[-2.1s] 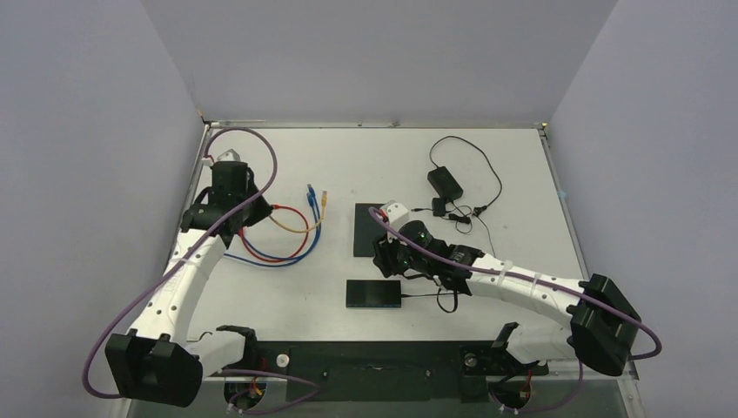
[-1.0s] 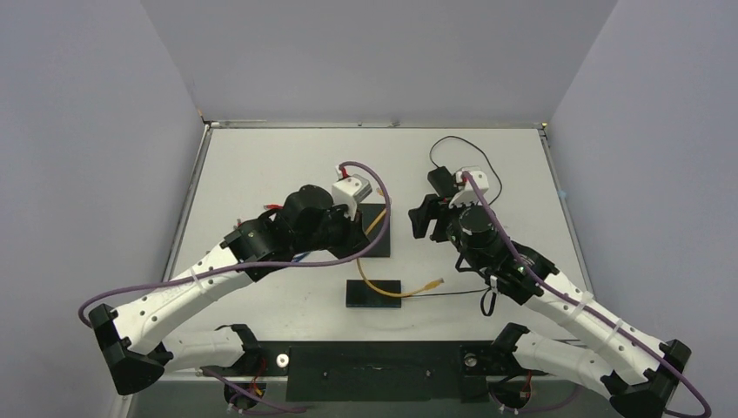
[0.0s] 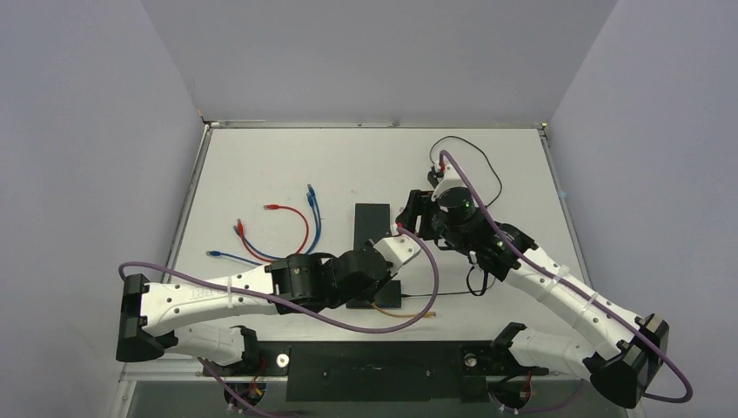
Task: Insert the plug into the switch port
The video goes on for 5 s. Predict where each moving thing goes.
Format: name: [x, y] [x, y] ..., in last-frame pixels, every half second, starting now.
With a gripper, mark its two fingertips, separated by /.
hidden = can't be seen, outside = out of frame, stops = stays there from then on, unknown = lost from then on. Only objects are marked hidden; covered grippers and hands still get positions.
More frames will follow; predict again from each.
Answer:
yellow network cable: [391, 281] [399, 274] [409, 266] [420, 258] [434, 249] [439, 248] [428, 257] [426, 262] [423, 272] [420, 283] [417, 289]
robot's left gripper: [385, 268]/[387, 271] [383, 266]/[385, 269] [378, 262]/[389, 275] [369, 245]/[386, 260] [363, 237]/[379, 248] [361, 238]/[373, 243] [354, 236]/[364, 237] [354, 236]/[363, 240] [357, 236]/[363, 243] [359, 240]/[361, 250] [358, 245]/[359, 252]
robot's right gripper: [398, 220]/[421, 218] [401, 225]/[412, 224] [404, 225]/[407, 225] [433, 195]/[437, 194] [437, 188]/[440, 186] [416, 213]/[418, 210] [399, 231]/[400, 228] [394, 226]/[395, 223] [384, 247]/[385, 243] [377, 261]/[377, 257] [373, 257]/[373, 254]

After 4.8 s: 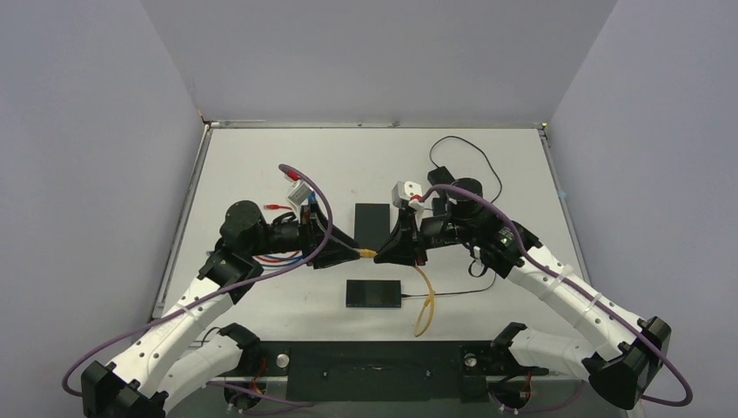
yellow network cable: [417, 290] [417, 288] [414, 288] [411, 285] [414, 283] [415, 286] [416, 286] [417, 286] [420, 285] [427, 290] [442, 309]
robot's right gripper: [374, 259]/[374, 255] [373, 257]/[373, 254] [374, 261]/[374, 250] [390, 234]/[397, 214] [387, 239]/[394, 209] [379, 254]/[379, 234] [375, 253]/[375, 240] [373, 251]/[373, 240] [373, 249]/[373, 243] [374, 246]/[374, 241] [404, 250]/[405, 245]

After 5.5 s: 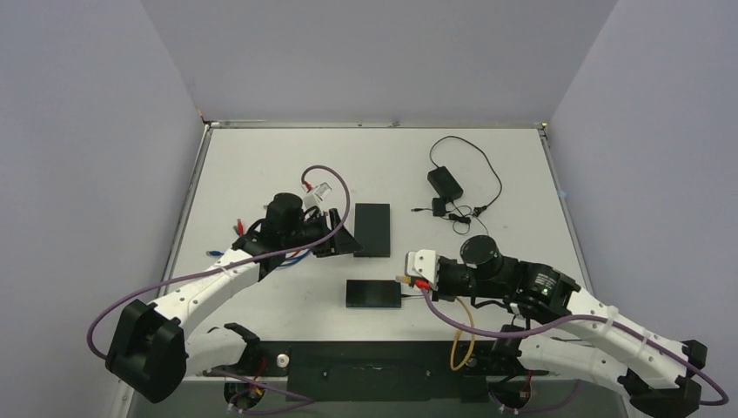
yellow network cable: [455, 327] [444, 337] [432, 345] [431, 352] [428, 358] [422, 355] [415, 349] [414, 354] [417, 361] stops
small black network switch: [374, 293] [374, 293] [374, 293] [374, 293] [374, 292] [371, 287] [362, 284] [354, 284] stops
robot's left gripper: [353, 248]/[362, 247] [352, 260]/[362, 257] [354, 266]/[362, 264] [355, 271]/[363, 270] [358, 275]/[367, 274] [358, 281]/[365, 281] [346, 286]/[354, 285] [336, 289]/[344, 288] stops
robot's right gripper: [409, 284]/[409, 278] [391, 306]/[391, 302] [381, 317]/[382, 312] [381, 319]/[382, 315] [390, 316]/[393, 313] [397, 301]/[400, 298] [384, 290]/[386, 288] [378, 298]/[380, 295] [378, 312]/[380, 308] [371, 309]/[373, 305] [369, 312]/[371, 308]

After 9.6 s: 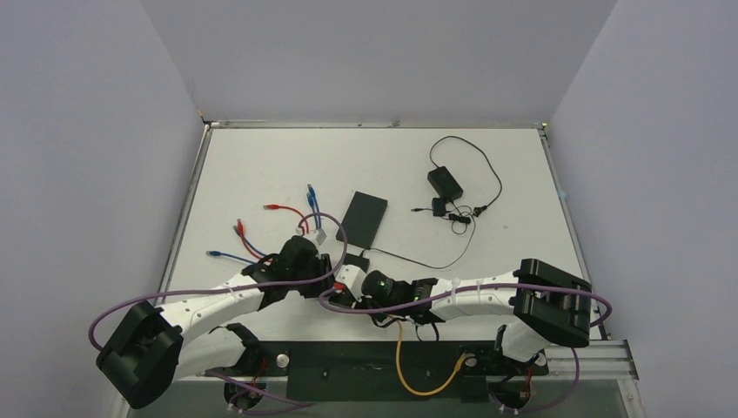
robot's left gripper: [332, 291]/[340, 291] [322, 288]/[341, 286] [308, 274]/[329, 271] [299, 256]/[321, 251] [290, 228]/[310, 221] [287, 221]/[301, 213] [297, 214]/[309, 206] [306, 209]/[316, 203] [307, 208]/[312, 205] stops
robot's right gripper: [363, 306]/[365, 302] [362, 310]/[363, 306] [368, 301]/[376, 287] [381, 247]/[413, 230] [386, 241]/[416, 228] [383, 246]/[410, 233] [386, 252]/[412, 239] stops

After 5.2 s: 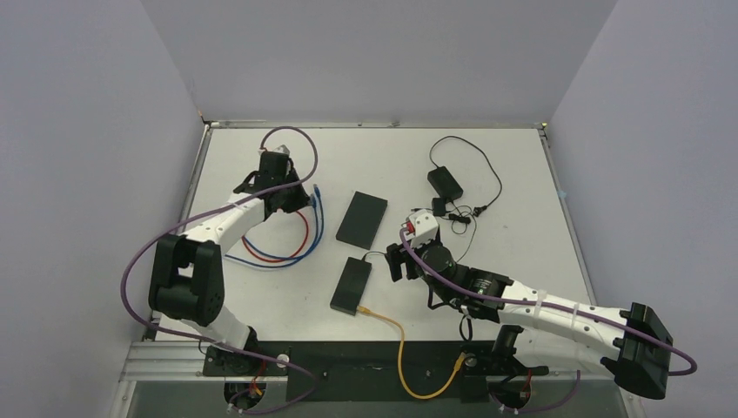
blue network cable: [296, 241] [296, 241] [296, 241] [296, 241] [296, 241] [296, 241] [296, 241] [297, 238] [300, 232] [320, 224] [328, 231]
blue network cable: [281, 252] [281, 252] [281, 252] [281, 252] [281, 252] [281, 252] [281, 252] [286, 237] [294, 207] [295, 172] [283, 167]
red network cable: [278, 237] [278, 237] [278, 237] [278, 237] [278, 237] [278, 237] [278, 237] [279, 236] [280, 234] [304, 220] [311, 212]
robot's left gripper: [309, 202]/[311, 201] [308, 192]/[314, 190] [306, 201]/[318, 196] [306, 208]/[318, 203] [306, 209]/[318, 204] [309, 204]/[316, 201] [311, 203]/[315, 202] [304, 180]/[308, 179] [292, 144]/[296, 142] [265, 98]/[269, 96] [214, 92]/[219, 89]

